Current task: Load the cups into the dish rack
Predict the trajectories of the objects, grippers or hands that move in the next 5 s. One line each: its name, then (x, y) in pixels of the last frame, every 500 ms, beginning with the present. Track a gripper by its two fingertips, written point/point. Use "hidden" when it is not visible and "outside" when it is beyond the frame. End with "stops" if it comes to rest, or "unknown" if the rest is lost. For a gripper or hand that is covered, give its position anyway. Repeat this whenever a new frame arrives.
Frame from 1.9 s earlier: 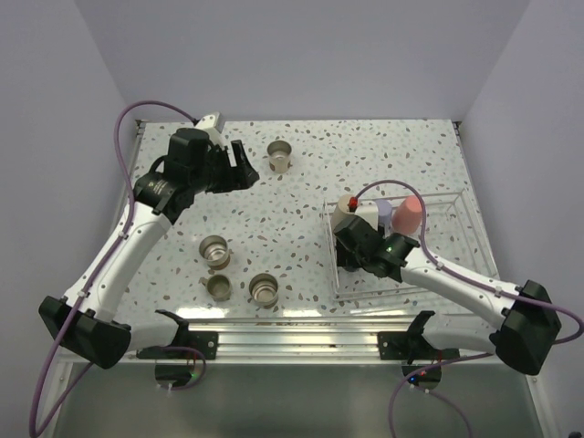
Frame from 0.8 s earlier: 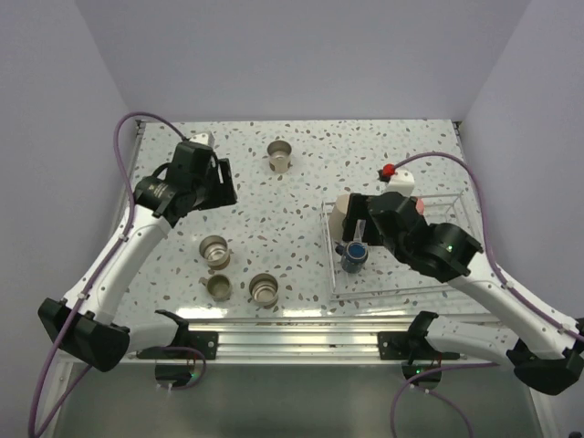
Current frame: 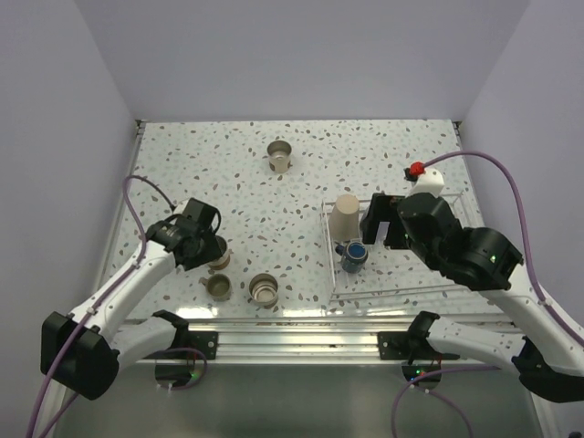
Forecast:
cream cup with brown band: (215, 252) (223, 253) (265, 174) (285, 137) (287, 136) (289, 138) (320, 151) (389, 208) (393, 246) (390, 260) (386, 260)
robot's left gripper: (199, 263)/(216, 256) (206, 258)/(210, 256) (247, 180)/(247, 180) (278, 136)/(278, 136) (278, 136)/(278, 136) (282, 135)/(282, 135) (277, 154)/(281, 149) (233, 194)/(258, 187) (216, 211)/(246, 204) (223, 210)/(252, 205) (221, 209)/(251, 205)
robot's right gripper: (363, 223)/(401, 223) (368, 226)/(407, 225) (347, 177)/(388, 177) (309, 104)/(326, 124) (292, 111)/(303, 129) (289, 117)/(298, 129) (320, 129)/(340, 136) (381, 191)/(412, 194) (385, 236)/(413, 240) (383, 247)/(409, 255) (380, 244)/(405, 253)

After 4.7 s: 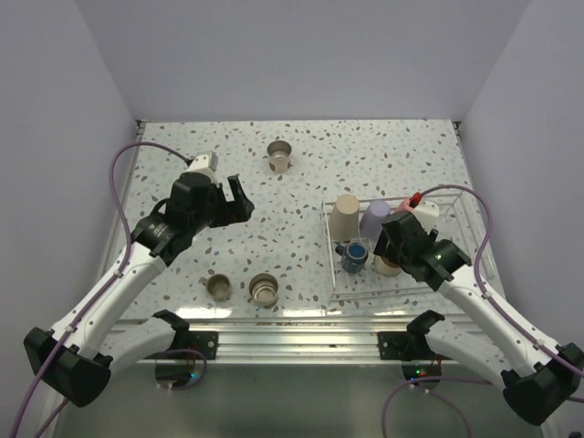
cream cup with brown band: (264, 289) (264, 289) (264, 289) (264, 289) (264, 289) (270, 278) (306, 213) (309, 175) (312, 142) (311, 137) (308, 134)
robot's left gripper: (222, 210)/(252, 205) (221, 209)/(251, 205) (221, 208)/(250, 205) (235, 227)/(259, 229) (242, 268)/(262, 272) (256, 285)/(256, 285) (302, 204)/(303, 204) (298, 144)/(298, 144) (299, 138)/(299, 139) (301, 135)/(301, 136) (297, 133)/(299, 134)
robot's right gripper: (383, 245)/(409, 253) (379, 244)/(404, 252) (375, 242)/(408, 253) (392, 213)/(426, 227) (411, 218)/(447, 234) (414, 218)/(452, 232) (387, 185)/(423, 194) (339, 140)/(357, 153) (327, 126)/(336, 144) (325, 119)/(332, 138) (319, 115)/(325, 131)

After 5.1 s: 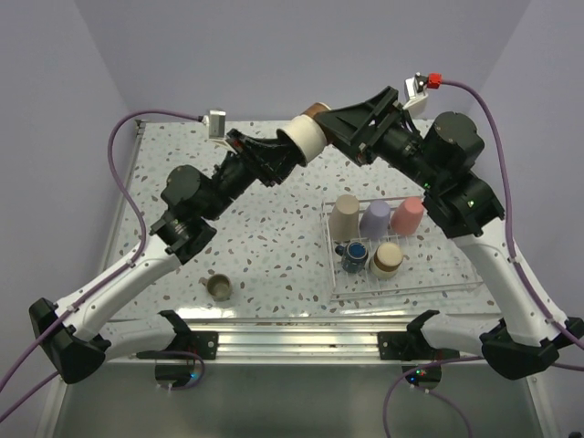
cream cup with brown band: (307, 133) (352, 147) hidden hidden hidden (444, 218) stops
robot's left gripper: (297, 138)/(306, 143) (260, 149)/(286, 152) (248, 165)/(280, 164) (258, 159)/(289, 159) (259, 157)/(287, 158) (244, 162)/(271, 161) (244, 169)/(269, 169) (244, 170)/(268, 170) (243, 173)/(268, 173) (239, 175)/(264, 174) (219, 226)/(243, 222)
robot's right gripper: (318, 115)/(326, 131) (344, 126)/(364, 137) (437, 168)/(471, 181) (453, 195)/(485, 208) (454, 208)/(480, 224) (446, 202)/(469, 217) (449, 209)/(469, 223) (446, 204)/(464, 221) (442, 203)/(460, 220) (440, 196)/(465, 218) (466, 148)/(494, 177)

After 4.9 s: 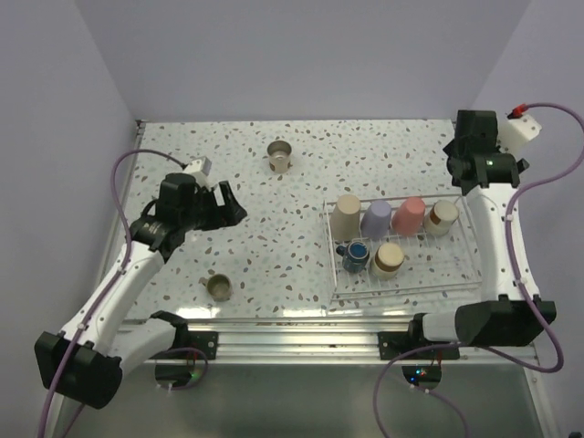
small olive-grey mug: (218, 287) (218, 287) (219, 285) (240, 244) (294, 156) (320, 126) (334, 135) (336, 134) (335, 143) (380, 171) (422, 238)
robot's left gripper: (220, 216)/(245, 212) (226, 278)/(247, 276) (223, 287)/(234, 285) (249, 246)/(249, 246) (306, 135)/(306, 135) (316, 127)/(316, 127) (331, 139)/(331, 139) (334, 138)/(334, 138) (333, 136)/(334, 140) (285, 144)/(296, 148) (264, 157)/(286, 158)
robot's right gripper: (465, 153)/(492, 181) (432, 158)/(465, 183) (422, 162)/(457, 185) (414, 154)/(450, 175) (380, 108)/(395, 132) (370, 95)/(377, 122) (337, 107)/(347, 133) (336, 114)/(344, 134) (336, 122)/(345, 139) (373, 149)/(393, 161) (421, 223)/(447, 234)

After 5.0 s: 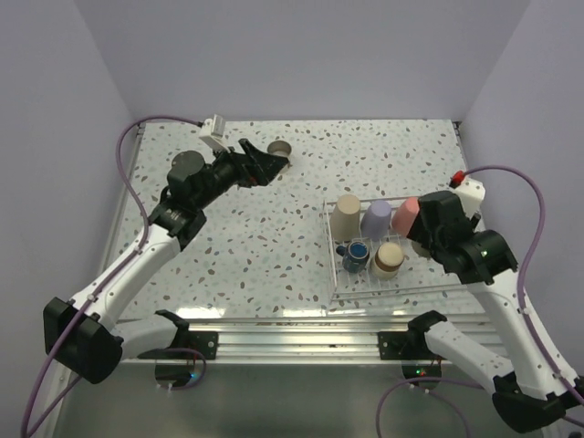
small olive-grey mug: (425, 244) (423, 254) (419, 256) stops
cream cup with brown band: (279, 156) (279, 156) (279, 156) (279, 156) (279, 156) (279, 156) (279, 156) (276, 157) (280, 143) (277, 139) (273, 144)
robot's left gripper: (264, 158)/(286, 158) (263, 161)/(286, 163) (261, 165)/(284, 167) (260, 164)/(283, 167) (253, 166)/(279, 164) (249, 141)/(278, 140) (253, 144)/(269, 145) (267, 152)/(267, 152) (275, 113)/(275, 113) (259, 131)/(259, 131) (260, 133)/(260, 133)
robot's right gripper: (421, 227)/(447, 237) (421, 244)/(444, 255) (419, 244)/(439, 257) (414, 244)/(434, 256) (409, 235)/(438, 254) (432, 207)/(465, 230) (440, 217)/(474, 240) (441, 214)/(477, 238) (380, 147)/(397, 170) (328, 117)/(326, 142) (299, 122)/(299, 146)

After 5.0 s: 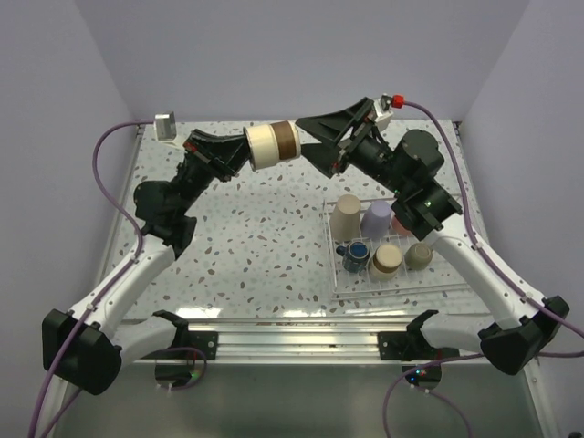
cream cup with brown band: (273, 144) (274, 143) (275, 146) (336, 158) (416, 228) (445, 257) (453, 263) (449, 268) stops
robot's left gripper: (260, 133)/(260, 134) (262, 132)/(262, 132) (264, 139)/(270, 140) (234, 145)/(255, 144) (238, 157)/(262, 156) (247, 165)/(270, 165) (251, 168)/(273, 170) (252, 170)/(273, 173) (254, 172)/(275, 174) (229, 168)/(256, 168) (160, 213)/(194, 203)
robot's right gripper: (297, 122)/(297, 146) (282, 129)/(284, 146) (280, 134)/(285, 150) (350, 141)/(370, 151) (427, 219)/(457, 230) (445, 241)/(473, 255) (454, 245)/(477, 263) (449, 252)/(472, 272) (455, 225)/(482, 252) (449, 170)/(480, 196) (413, 188)/(445, 203)

